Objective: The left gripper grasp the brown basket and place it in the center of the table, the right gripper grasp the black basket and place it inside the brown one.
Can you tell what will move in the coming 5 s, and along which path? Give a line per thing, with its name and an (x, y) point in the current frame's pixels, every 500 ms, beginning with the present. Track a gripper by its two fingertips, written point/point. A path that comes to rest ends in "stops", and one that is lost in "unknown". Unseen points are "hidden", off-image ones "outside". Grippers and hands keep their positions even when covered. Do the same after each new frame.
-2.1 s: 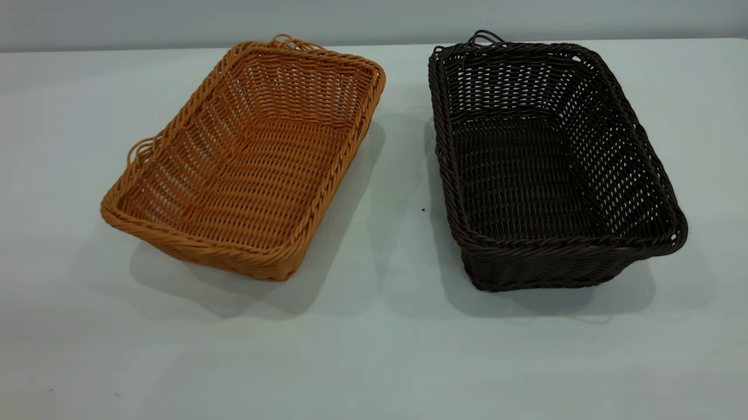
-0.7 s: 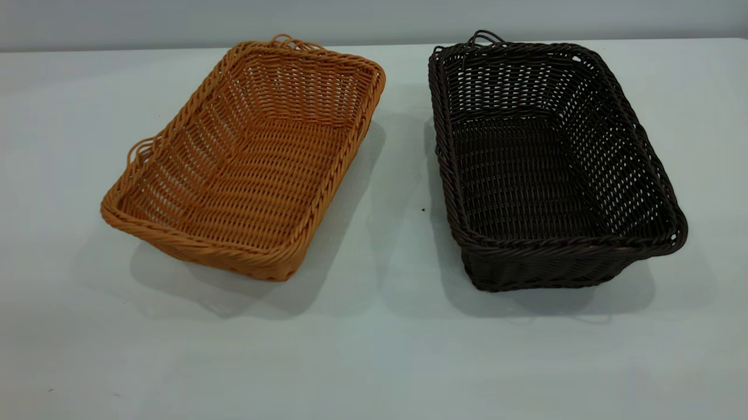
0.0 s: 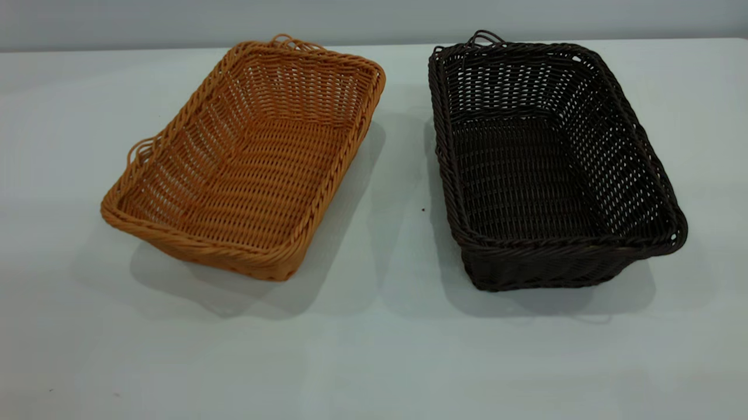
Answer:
robot's left gripper: outside outside outside outside outside outside (43, 70)/(96, 73) (158, 130)/(201, 134) (170, 146)/(209, 149) (175, 155)/(208, 159) (187, 156)/(197, 157)
robot's right gripper: outside outside (540, 200)/(601, 201) (473, 240)/(523, 299) (497, 248)/(526, 307) (557, 249)/(581, 306) (571, 246)/(594, 302) (579, 244)/(602, 300) (574, 235)/(597, 285) (578, 253)/(601, 299) (588, 269)/(594, 282)

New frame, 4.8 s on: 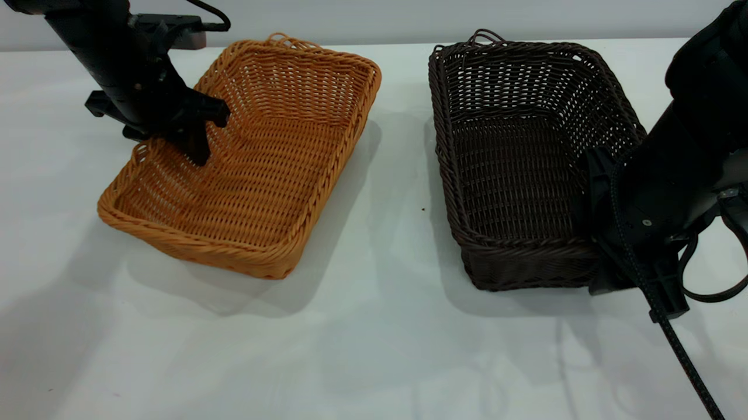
brown wicker basket: (245, 159) (248, 153) (255, 155) (276, 180) (297, 205) (303, 207) (309, 210) (318, 212) (326, 215) (335, 218) (343, 214)
black wicker basket: (547, 165) (532, 163) (528, 146) (559, 83) (590, 21) (592, 23) (593, 25) (522, 67) (428, 120) (333, 174) (341, 177)
robot's left gripper: (183, 156)/(201, 158) (190, 156)/(197, 157) (193, 150)/(199, 151) (243, 142)/(245, 147) (317, 151)/(316, 157) (327, 144)/(326, 165) outside/(314, 32) outside outside stops
robot's right gripper: (582, 261)/(597, 291) (589, 269)/(593, 276) (606, 224)/(610, 231) (670, 110)/(675, 117) (702, 35)/(707, 41) (725, 38)/(731, 45) (722, 40)/(728, 46) (492, 100)/(499, 105) (450, 169)/(457, 171) (464, 165)/(472, 166) (456, 156)/(483, 162)

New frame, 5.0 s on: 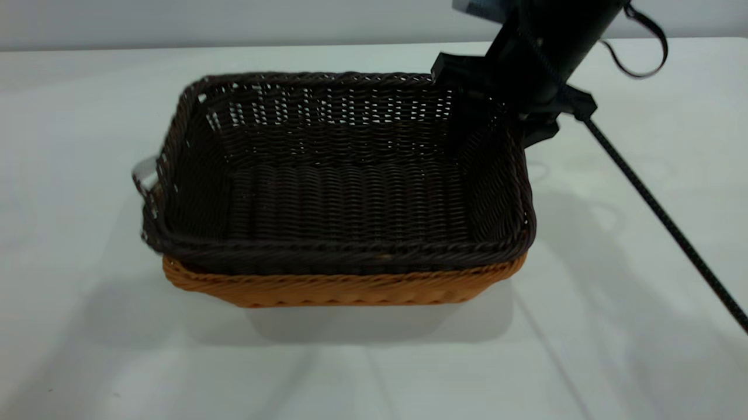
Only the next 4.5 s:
robot's right gripper: (455, 153)/(486, 159) (478, 67)/(527, 69) outside outside outside outside stops

